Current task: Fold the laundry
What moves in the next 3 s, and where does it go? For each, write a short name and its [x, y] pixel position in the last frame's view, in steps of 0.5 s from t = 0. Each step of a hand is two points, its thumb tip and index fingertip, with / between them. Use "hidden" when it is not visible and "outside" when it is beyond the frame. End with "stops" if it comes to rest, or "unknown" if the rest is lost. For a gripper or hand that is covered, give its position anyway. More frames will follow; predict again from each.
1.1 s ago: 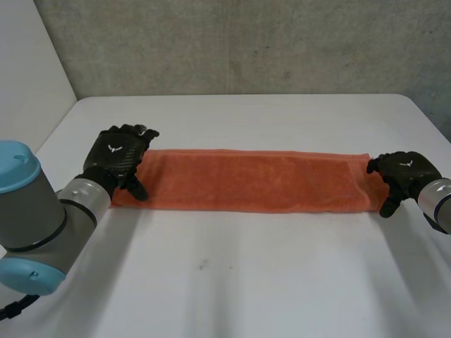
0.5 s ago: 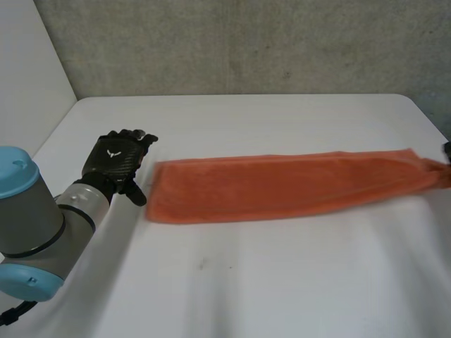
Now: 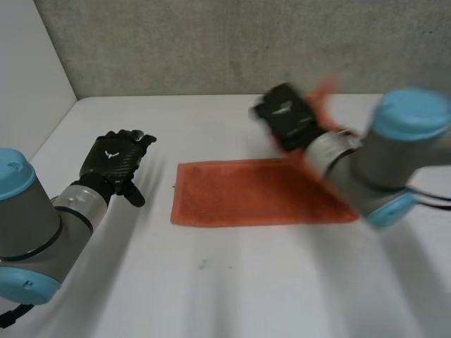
orange towel: [278, 180] [248, 192] [249, 189] [218, 191] stops
left robot hand: [141, 204]/[154, 139] [144, 208]/[158, 144] [147, 213]/[163, 149] [147, 209]/[161, 145] [178, 197]/[186, 138] [178, 186]/[179, 126] [149, 130]/[154, 52]
right robot hand: [273, 130]/[256, 113] [302, 193]/[281, 142] [321, 199]/[318, 184] [216, 222]/[183, 171] [247, 195]/[230, 143] [275, 168]/[267, 113] [316, 101]/[315, 30]

